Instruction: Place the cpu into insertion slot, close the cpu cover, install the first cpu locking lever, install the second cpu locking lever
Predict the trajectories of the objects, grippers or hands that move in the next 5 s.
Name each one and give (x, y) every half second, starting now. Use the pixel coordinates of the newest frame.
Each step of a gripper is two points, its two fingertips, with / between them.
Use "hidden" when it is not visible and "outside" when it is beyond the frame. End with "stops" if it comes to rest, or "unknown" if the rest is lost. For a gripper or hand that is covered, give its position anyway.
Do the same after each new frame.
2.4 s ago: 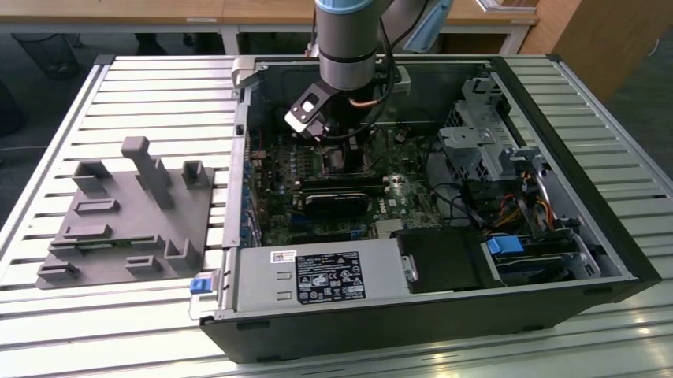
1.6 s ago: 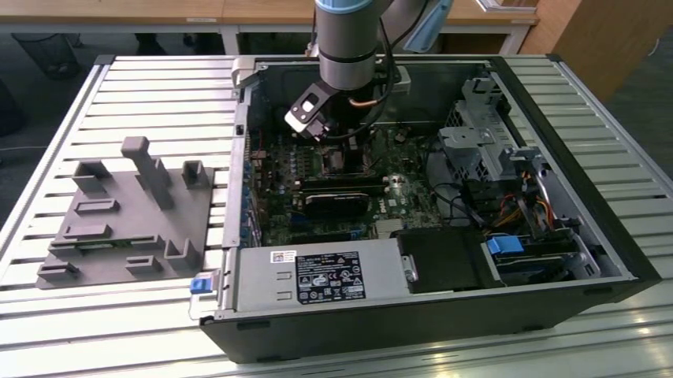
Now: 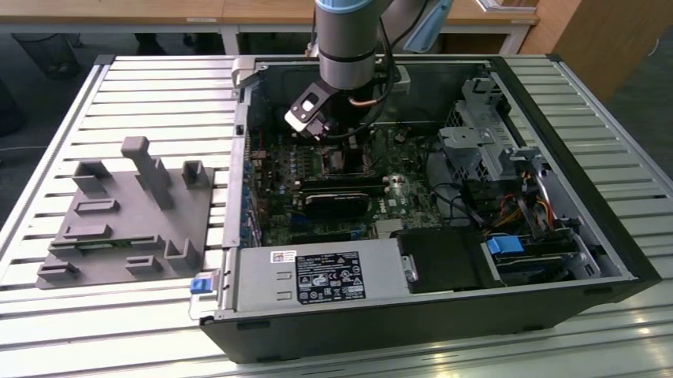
gripper: (349, 177)/(345, 156) (349, 177)/(345, 156) (349, 177)/(345, 156) (349, 176)/(345, 154) (349, 174)/(345, 152) (349, 171)/(345, 151) (348, 166)/(346, 155) (347, 161)/(347, 159) stops

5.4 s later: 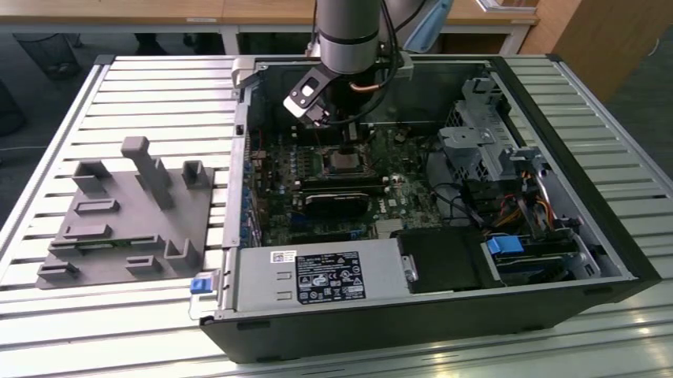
gripper: (347, 159)/(347, 159) (347, 159)/(347, 158) (347, 157)/(347, 157) (347, 155)/(347, 154) (347, 151)/(347, 151) (348, 151)/(347, 150) (348, 152)/(348, 151) (348, 152)/(348, 152) (348, 147)/(348, 146) (349, 139)/(349, 139) (356, 139)/(356, 138)

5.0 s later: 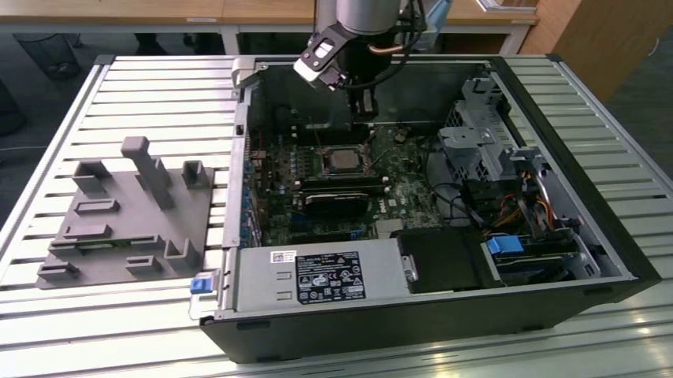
gripper: (356, 139)/(356, 138) (357, 137)/(357, 136) (357, 135)/(357, 135) (357, 135)/(357, 135) (361, 135)/(360, 135) (363, 134)/(363, 134) (365, 133)/(365, 133) (369, 133)/(369, 133) (373, 133)/(373, 132) (376, 132)/(376, 132) (381, 133)/(381, 132)

